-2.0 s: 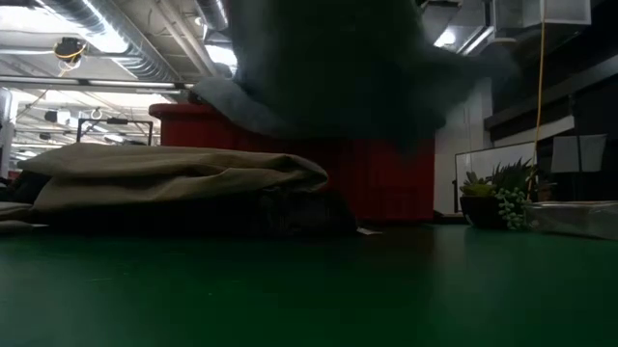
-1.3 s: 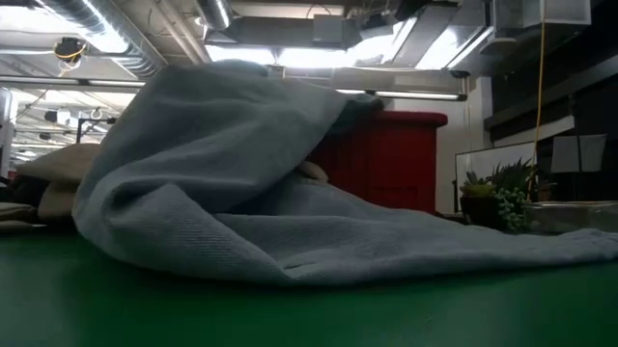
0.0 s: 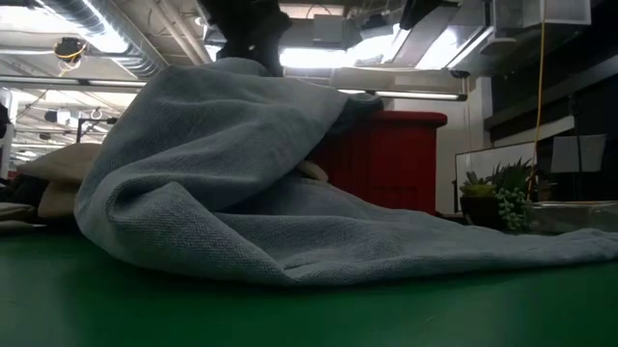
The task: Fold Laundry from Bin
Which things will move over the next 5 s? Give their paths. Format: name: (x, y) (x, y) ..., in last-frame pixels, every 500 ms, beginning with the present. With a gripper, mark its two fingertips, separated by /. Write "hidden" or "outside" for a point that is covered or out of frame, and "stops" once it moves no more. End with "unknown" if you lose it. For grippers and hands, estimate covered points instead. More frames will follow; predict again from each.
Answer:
light blue jeans: (266, 188) (268, 186) (270, 184) (270, 171) (266, 157) (245, 149) stops
left gripper: (249, 85)/(278, 85) (256, 78)/(276, 78) (263, 72)/(275, 72) outside outside outside outside outside outside outside outside
right gripper: (401, 27)/(411, 30) (401, 28)/(411, 31) (401, 29)/(411, 32) (397, 38)/(411, 44) (394, 45)/(411, 54) (396, 39)/(412, 48) outside (456, 70)/(481, 76) (437, 96)/(454, 114) (408, 104)/(415, 130) (406, 105)/(411, 119)

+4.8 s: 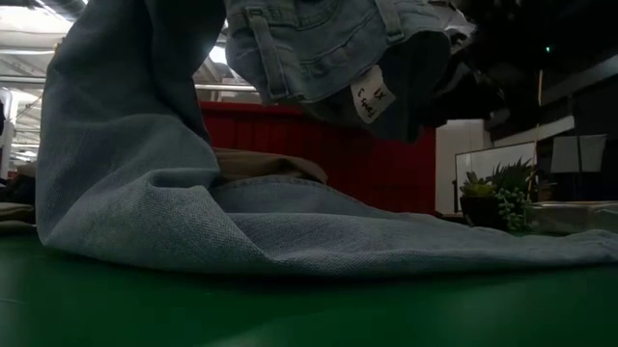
light blue jeans: (241, 149) (241, 149) (249, 149) (276, 144) (303, 144) (338, 161) (337, 169) (334, 169) (324, 173) (309, 181) (295, 188)
left gripper: outside outside outside outside outside (527, 48)/(535, 45) (535, 88)/(544, 84) (532, 91)/(542, 87) (502, 104)/(512, 101) (454, 125)/(465, 123) (406, 147)/(417, 145)
right gripper: (406, 107)/(411, 124) (407, 102)/(409, 110) (464, 79)/(467, 87) (532, 71)/(536, 79) (587, 69)/(591, 77) outside (596, 174)/(603, 178) (599, 176)/(607, 180) (602, 180)/(610, 184) (604, 185)/(613, 188) (606, 190)/(615, 193)

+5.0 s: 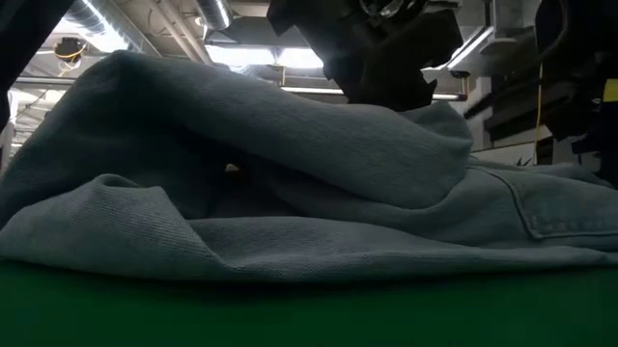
light blue jeans: (295, 188) (308, 182) (320, 177) (332, 181) (342, 200) (348, 212) (346, 212) (340, 212) (370, 177) (340, 191) (309, 212)
left gripper: (406, 147)/(417, 145) (432, 121)/(442, 118) (458, 95)/(468, 91) (444, 73)/(453, 70) (370, 59)/(380, 57) (267, 74)/(276, 73) (186, 148)/(218, 147) (158, 162)/(173, 162) outside outside outside

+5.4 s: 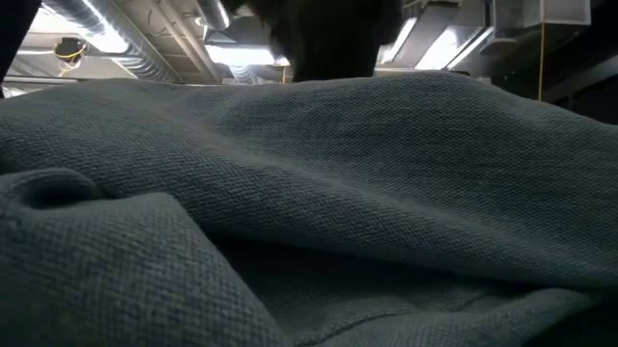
light blue jeans: (309, 212) (309, 212) (309, 212) (309, 212) (304, 202) (290, 188) (293, 174) (297, 160) (299, 151) (296, 158) (294, 167)
left gripper: (314, 140)/(348, 140) (281, 166)/(315, 166) (267, 173)/(294, 173) (275, 178)/(285, 178) (295, 145)/(304, 145) (203, 92)/(212, 92) outside outside outside outside outside

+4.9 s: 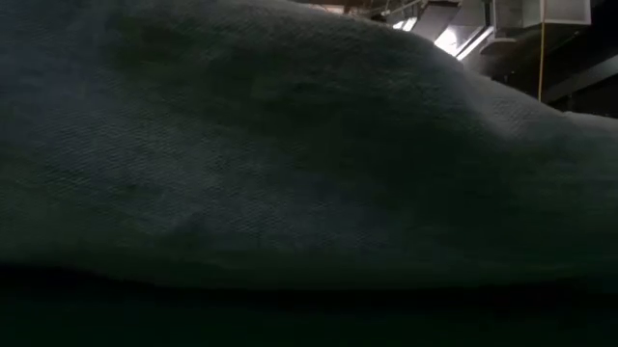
light blue jeans: (295, 164) (292, 179) (290, 188) (290, 188) (290, 188) (290, 188) (290, 188) (290, 188) (290, 186) (290, 189) (290, 180)
left gripper: outside outside outside (241, 120)/(270, 120) (193, 124)/(221, 124) (111, 130)/(140, 130) outside outside outside outside (39, 85)/(48, 85)
right gripper: outside outside outside outside outside (485, 135)/(517, 145) (503, 150)/(528, 156) (520, 165)/(539, 168) (533, 173)/(546, 175) (533, 174)/(543, 176) (523, 163)/(533, 165)

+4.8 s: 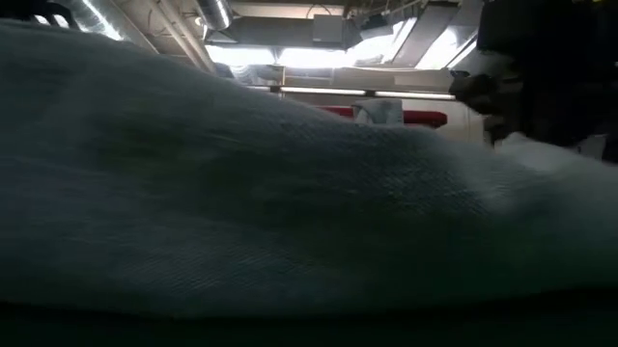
light blue jeans: (290, 198) (290, 154) (309, 173) (309, 188) (311, 189) (313, 190) (315, 191) (319, 193) (314, 198) (304, 181) (304, 188)
left gripper: (10, 120)/(19, 120) (82, 31)/(92, 31) (147, 106)/(156, 106) (143, 140)/(153, 140) (144, 140)/(153, 140) (144, 141)/(154, 141) (147, 142)/(156, 142) (152, 145)/(161, 145) (138, 147)/(148, 147) (137, 95)/(147, 95) (60, 23)/(73, 21)
right gripper: (529, 175)/(539, 177) (514, 145)/(523, 147) (483, 140)/(492, 142) (483, 162)/(494, 164) outside outside outside outside outside outside outside

